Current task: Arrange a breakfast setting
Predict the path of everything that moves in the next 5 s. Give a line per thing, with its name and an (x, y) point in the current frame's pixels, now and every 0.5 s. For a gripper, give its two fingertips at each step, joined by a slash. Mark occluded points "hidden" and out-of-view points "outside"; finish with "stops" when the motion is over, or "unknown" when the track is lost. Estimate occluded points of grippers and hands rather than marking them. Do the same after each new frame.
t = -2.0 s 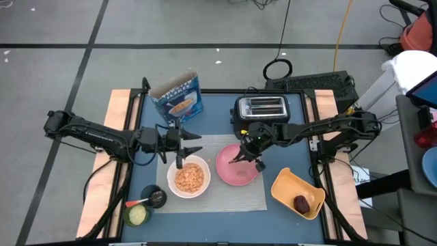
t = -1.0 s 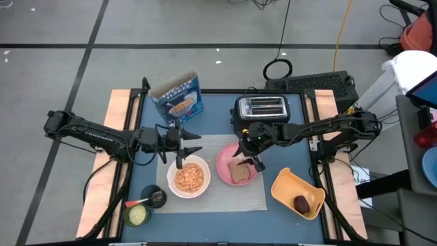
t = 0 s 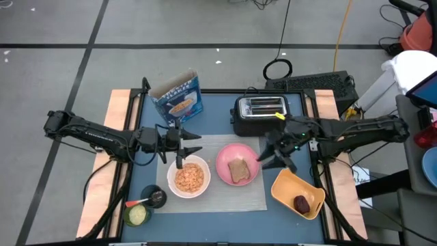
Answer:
robot's right gripper: (261, 168)/(257, 161) (289, 191)/(287, 186) (306, 195)/(311, 191) (305, 198)/(310, 194) (302, 204)/(307, 199) (300, 204)/(306, 200) (301, 203)/(309, 198) (299, 203)/(308, 197) (297, 205)/(307, 199) stops

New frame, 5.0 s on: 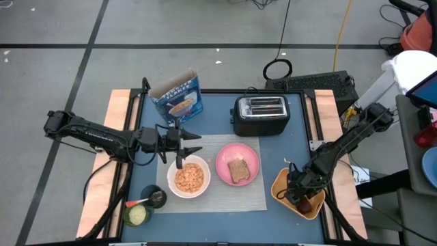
dark red apple: (304, 204) (305, 206) (305, 206) (295, 197) (284, 189) (262, 153) (262, 129) (262, 127) (262, 126) (257, 127) (252, 130)
robot's left gripper: (202, 138)/(202, 148) (202, 138)/(202, 148) (202, 138)/(202, 148) (202, 138)/(202, 148) (202, 137)/(202, 148) (202, 135)/(203, 146) (214, 129)/(216, 141) (231, 127)/(233, 139) (239, 124)/(245, 146) (248, 132)/(250, 151) (248, 132)/(249, 150)
robot's right gripper: (297, 207)/(308, 201) (298, 206)/(305, 202) (299, 206)/(306, 202) (300, 203)/(306, 200) (284, 188)/(289, 188) (265, 149)/(265, 151) (267, 126)/(264, 128) (266, 124)/(264, 125) (267, 122)/(264, 124) (261, 123)/(258, 126) (255, 126)/(252, 129)

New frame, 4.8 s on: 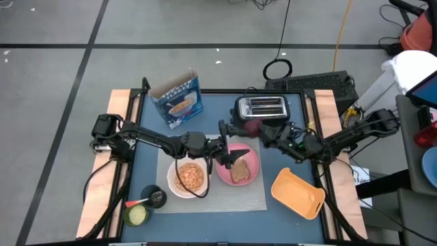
dark red apple: (253, 128) (249, 132) (248, 132) (248, 133) (248, 133) (248, 133) (248, 133) (248, 133) (244, 133) (228, 125) (217, 127)
robot's left gripper: (248, 132)/(249, 151) (247, 129)/(249, 148) (247, 129)/(249, 147) (245, 125)/(248, 143) (245, 126)/(248, 141) (245, 127)/(248, 140) (245, 127)/(248, 140) (245, 127)/(248, 140) (240, 128)/(245, 141) (226, 120)/(234, 134) (215, 120)/(222, 131)
robot's right gripper: (258, 125)/(254, 128) (252, 129)/(249, 132) (252, 129)/(249, 132) (252, 129)/(249, 132) (252, 129)/(249, 132) (252, 129)/(249, 132) (252, 129)/(249, 132) (253, 129)/(249, 132) (252, 129)/(250, 127) (247, 131)/(252, 121) (245, 135)/(251, 123)

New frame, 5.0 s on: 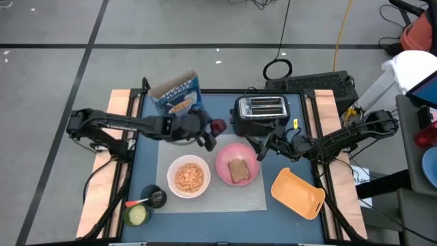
robot's left gripper: (215, 120)/(222, 131) (213, 128)/(220, 136) (213, 136)/(220, 144) (213, 136)/(220, 144) (213, 136)/(220, 144) (213, 136)/(220, 144) (213, 136)/(220, 144) (212, 135)/(221, 145) (213, 134)/(223, 145) (220, 131)/(227, 143) (223, 123)/(225, 138)

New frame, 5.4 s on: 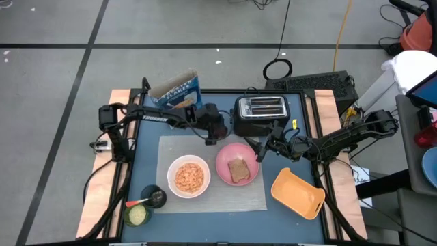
dark red apple: (220, 133) (220, 133) (220, 133) (223, 136) (227, 132) (223, 139) (224, 141) (225, 141) (226, 143) (229, 148) (231, 151)
robot's left gripper: (221, 119)/(222, 134) (222, 125)/(221, 140) (220, 128)/(221, 139) (222, 132)/(224, 142) (226, 127)/(230, 137) (223, 133)/(226, 146) (225, 134)/(227, 148) stops
robot's right gripper: (244, 136)/(250, 125) (244, 137)/(250, 125) (244, 137)/(250, 126) (244, 138)/(249, 127) (240, 145)/(242, 133) (232, 138)/(236, 126) (226, 143)/(228, 131) (225, 145)/(225, 135) (225, 145)/(225, 136) (226, 150)/(226, 141) (231, 155)/(232, 146)

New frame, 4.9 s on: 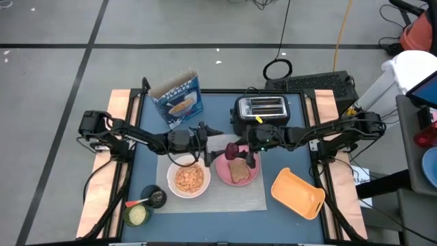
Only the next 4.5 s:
dark red apple: (231, 151) (234, 152) (234, 152) (234, 152) (234, 152) (234, 152) (234, 151) (233, 147) (229, 137) (222, 128)
robot's left gripper: (223, 133)/(227, 151) (228, 136)/(233, 153) (228, 140)/(231, 157) (232, 143)/(234, 160) (232, 143)/(235, 155) (233, 144)/(234, 154) (233, 144)/(234, 153) (232, 141)/(234, 150) (227, 133)/(230, 143) (218, 121)/(222, 128)
robot's right gripper: (231, 154)/(231, 146) (233, 156)/(233, 147) (235, 157)/(235, 147) (233, 155)/(232, 146) (234, 156)/(233, 146) (234, 156)/(233, 146) (233, 157)/(233, 145) (233, 158)/(232, 143) (240, 144)/(241, 127) (247, 140)/(248, 123)

